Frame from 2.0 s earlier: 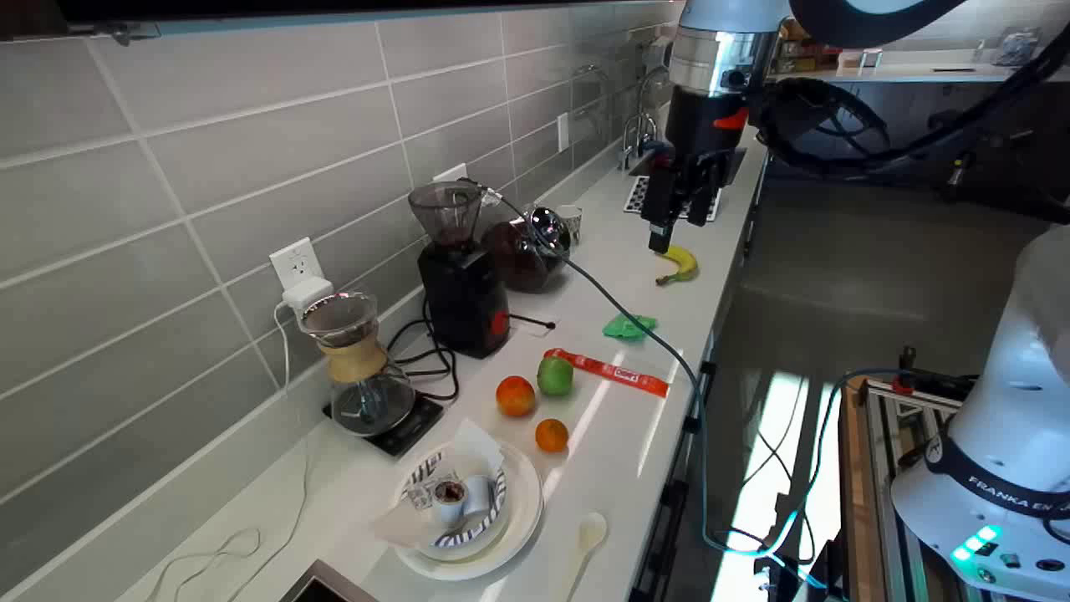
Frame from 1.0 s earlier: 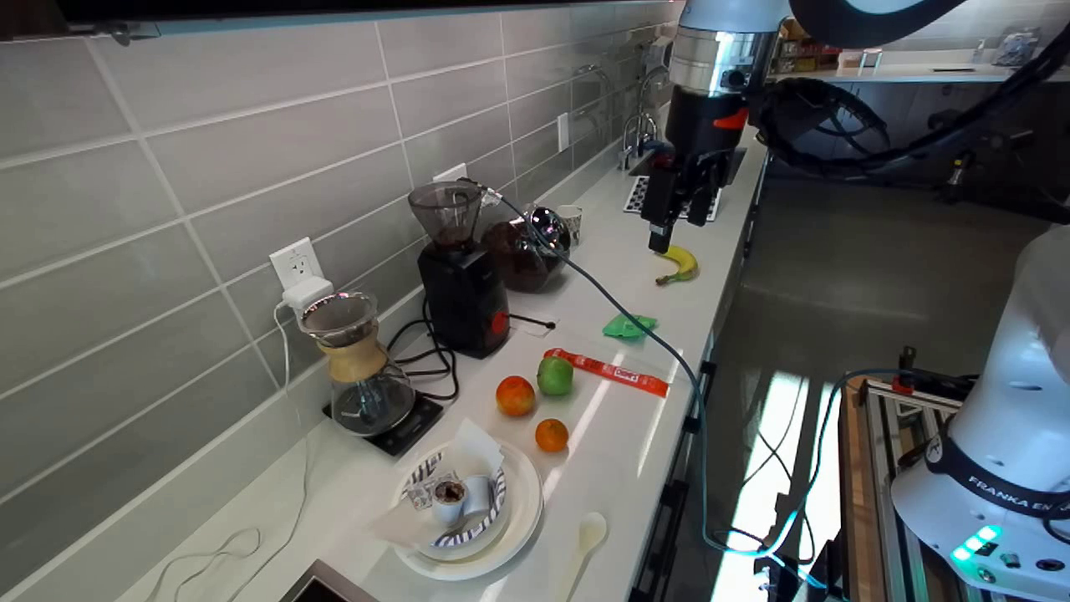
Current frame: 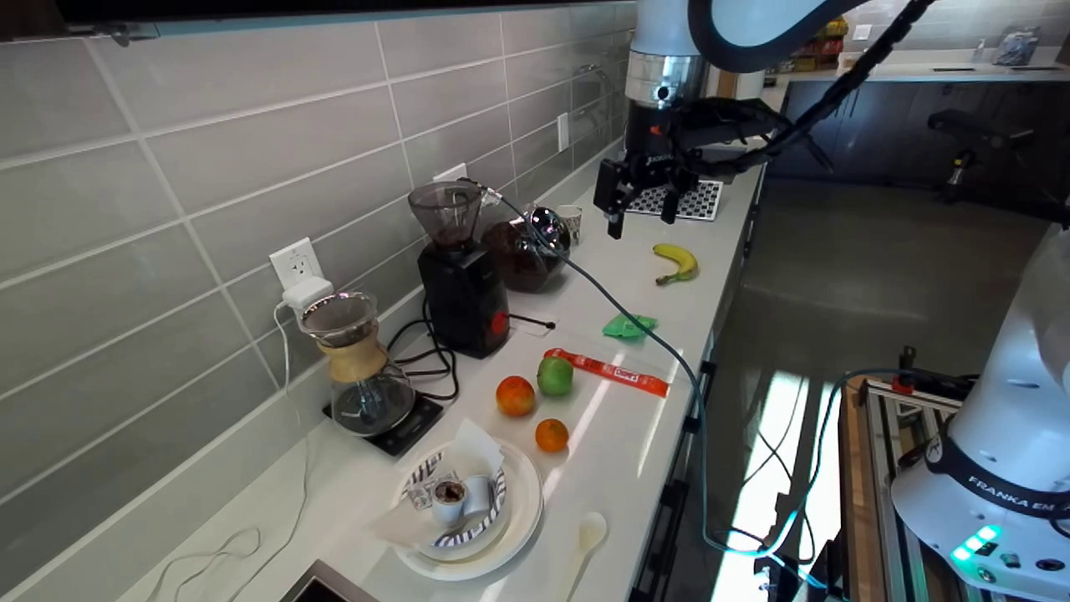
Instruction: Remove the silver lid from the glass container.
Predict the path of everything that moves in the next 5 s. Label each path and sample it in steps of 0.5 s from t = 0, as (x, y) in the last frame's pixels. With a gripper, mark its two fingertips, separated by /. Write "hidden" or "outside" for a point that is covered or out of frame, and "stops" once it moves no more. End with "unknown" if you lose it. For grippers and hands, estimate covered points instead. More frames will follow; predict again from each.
gripper: (667, 221)/(618, 236) (633, 211)/(585, 224) (594, 198)/(549, 204) (598, 197)/(556, 202) (640, 190)/(598, 192) (641, 194)/(599, 194) (640, 193)/(598, 192) (629, 193)/(590, 193) (618, 189)/(584, 193) (614, 194)/(583, 201) (605, 208)/(576, 217)

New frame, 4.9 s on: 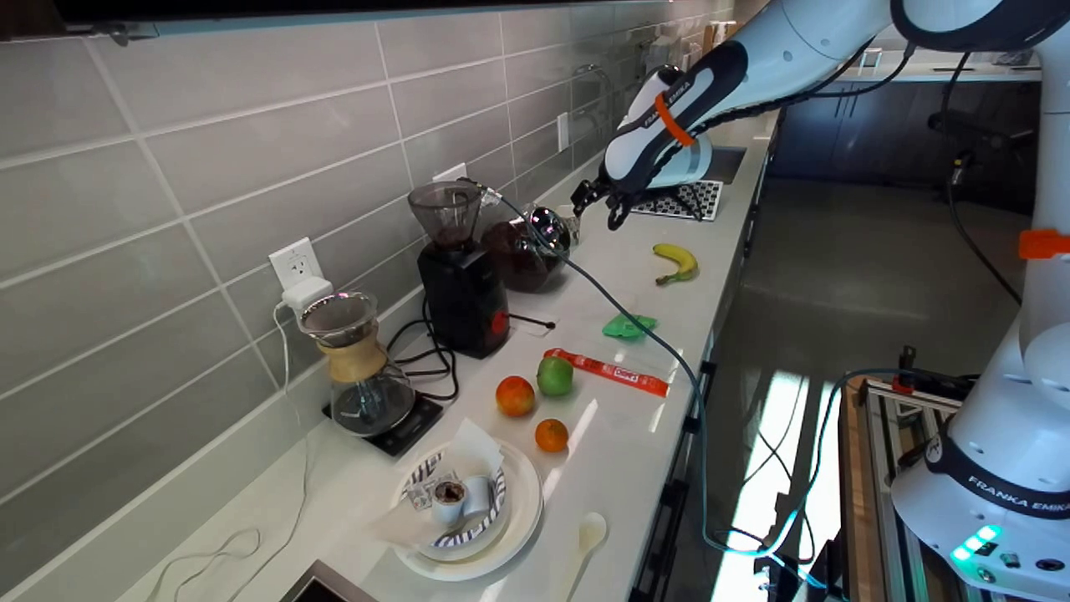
gripper: (607, 206)/(577, 215) (592, 215)/(563, 224) (584, 215)/(556, 224) (576, 219)/(552, 226) (577, 219)/(550, 227) (569, 225)/(552, 229) (565, 224)/(556, 226) (566, 222)/(557, 224) (574, 215)/(547, 219) (579, 210)/(550, 214) (585, 203)/(558, 209)

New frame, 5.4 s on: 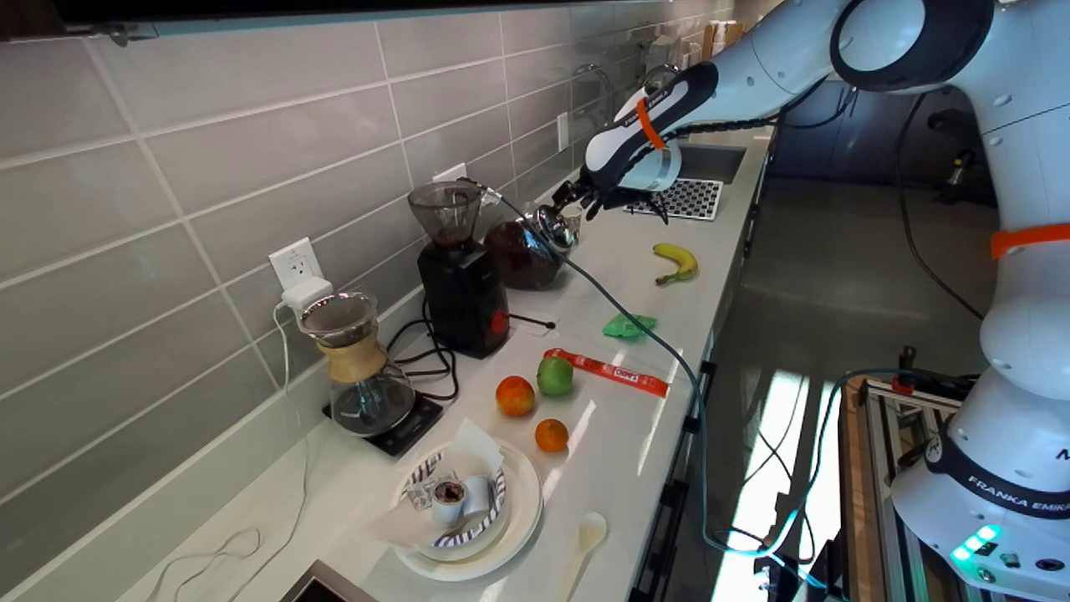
silver lid: (555, 229) (555, 229) (555, 229) (555, 229) (555, 229) (555, 229) (557, 227) (562, 219) (567, 211) (578, 214) (595, 227)
gripper: (582, 206)/(556, 213) (578, 212)/(554, 221) (577, 216)/(554, 225) (568, 221)/(556, 226) (568, 222)/(553, 228) (565, 223)/(555, 227) (566, 221)/(555, 225) (570, 213)/(559, 216) (576, 211)/(564, 215) (593, 203)/(580, 206) (612, 210)/(600, 214)

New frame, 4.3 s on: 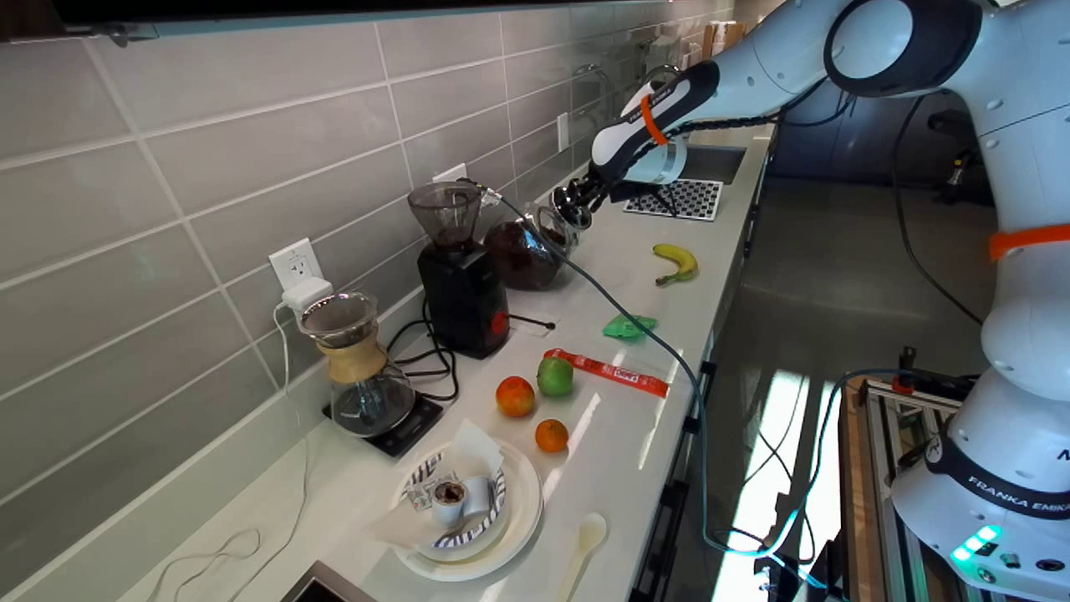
silver lid: (570, 207) (587, 221) (604, 235) (620, 248) (622, 258) (624, 267) stops
gripper: (583, 204)/(571, 207) (602, 204)/(589, 208) (626, 220)/(613, 225) (633, 238)/(619, 243) (635, 251)/(621, 257) (637, 257)/(623, 263) (639, 259)/(619, 267) (640, 244)/(611, 255) (644, 209)/(614, 219) (655, 183)/(624, 194) (676, 178)/(643, 192)

